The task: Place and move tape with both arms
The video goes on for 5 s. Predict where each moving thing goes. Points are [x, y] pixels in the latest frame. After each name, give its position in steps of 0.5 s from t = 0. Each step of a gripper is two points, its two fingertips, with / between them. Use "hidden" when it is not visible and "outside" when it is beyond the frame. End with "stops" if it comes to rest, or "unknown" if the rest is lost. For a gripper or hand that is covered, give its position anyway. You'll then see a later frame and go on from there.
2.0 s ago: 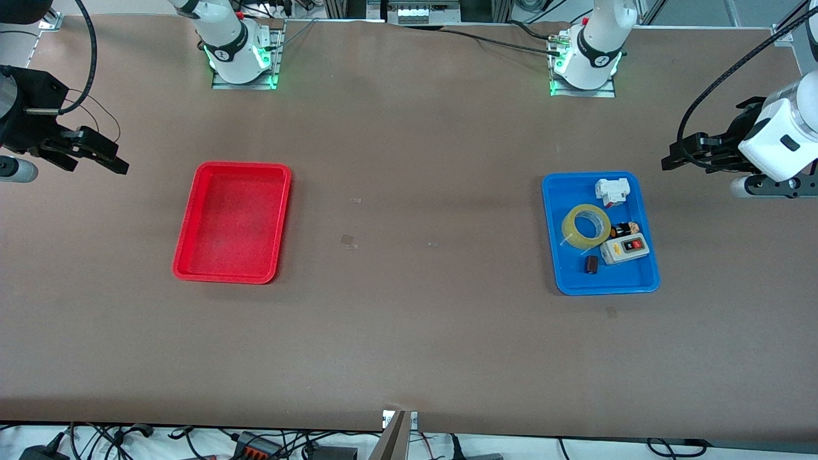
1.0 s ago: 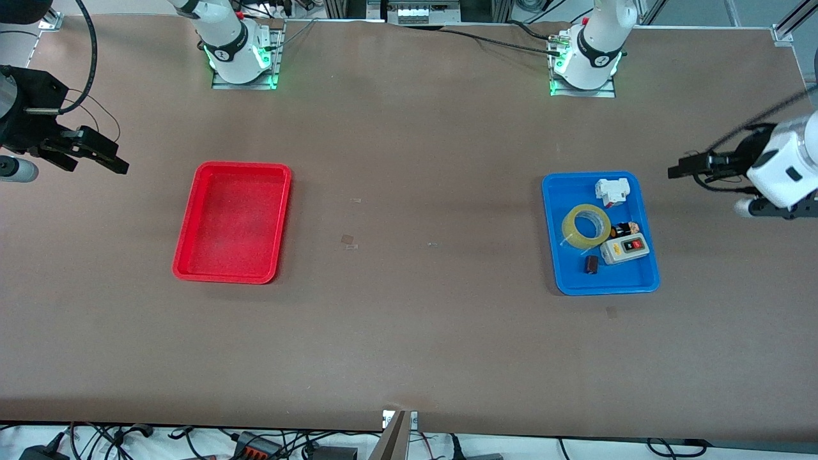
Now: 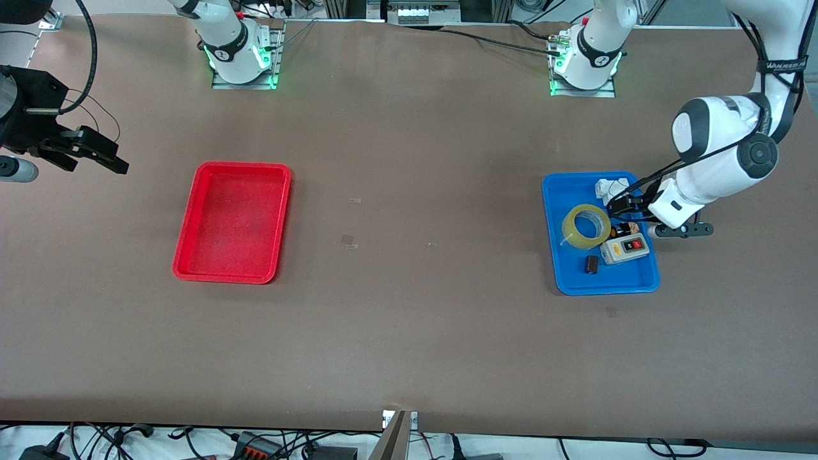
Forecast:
yellow tape roll: [585, 226] [585, 226] [585, 226] [585, 225] [583, 217] [584, 212] [526, 205] [448, 197] [403, 196] [390, 201] [378, 206]
robot's left gripper: [613, 214]/[646, 212] [588, 219]/[620, 220] [583, 217]/[614, 219] [585, 218]/[608, 219] [594, 219]/[602, 220] [602, 216]/[611, 217] [546, 206]/[556, 207] [469, 198]/[478, 198] [399, 194]/[408, 193] [388, 200]/[398, 198] [377, 204]/[409, 201]

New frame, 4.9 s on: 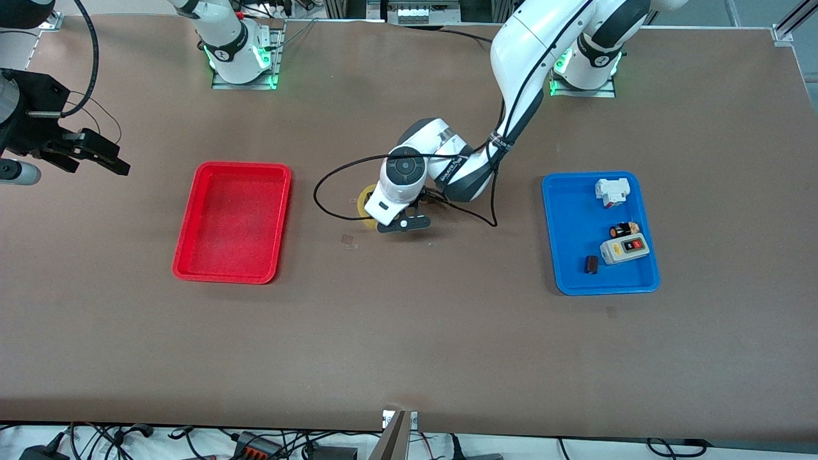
yellow tape roll: [378, 206] [378, 206] [378, 206] [378, 206] [378, 206] [378, 206] [379, 206] [381, 207] [345, 214] [292, 213] [252, 205]
robot's left gripper: [378, 203]/[408, 200] [398, 211]/[434, 204] [486, 214]/[526, 198] [579, 213]/[623, 200] [633, 217]/[677, 209] [687, 189]/[734, 188] [666, 166]/[714, 169] [675, 164]/[724, 167] [670, 167]/[720, 171] [670, 170]/[720, 174] [660, 170]/[710, 176]
robot's right gripper: [68, 163]/[118, 167] [88, 169]/[138, 171] [190, 192]/[236, 193] [296, 214]/[336, 213] [335, 210]/[370, 208] [344, 203]/[376, 200] [349, 205]/[376, 202] [359, 209]/[366, 208] [326, 216]/[334, 216] [260, 215]/[268, 216] [228, 199]/[236, 200]

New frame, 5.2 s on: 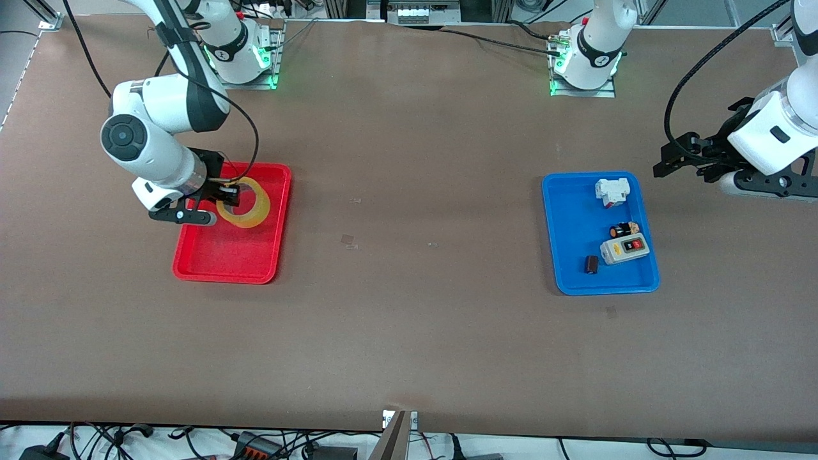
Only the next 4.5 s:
robot's right gripper: [220, 200]/[228, 201] [188, 202]/[196, 202] [208, 214]/[216, 213] [208, 217]/[227, 216] [179, 225]/[213, 225] [133, 221]/[174, 221] [86, 197]/[134, 200] [74, 188]/[125, 190] [73, 179]/[123, 182] [70, 169]/[121, 171]

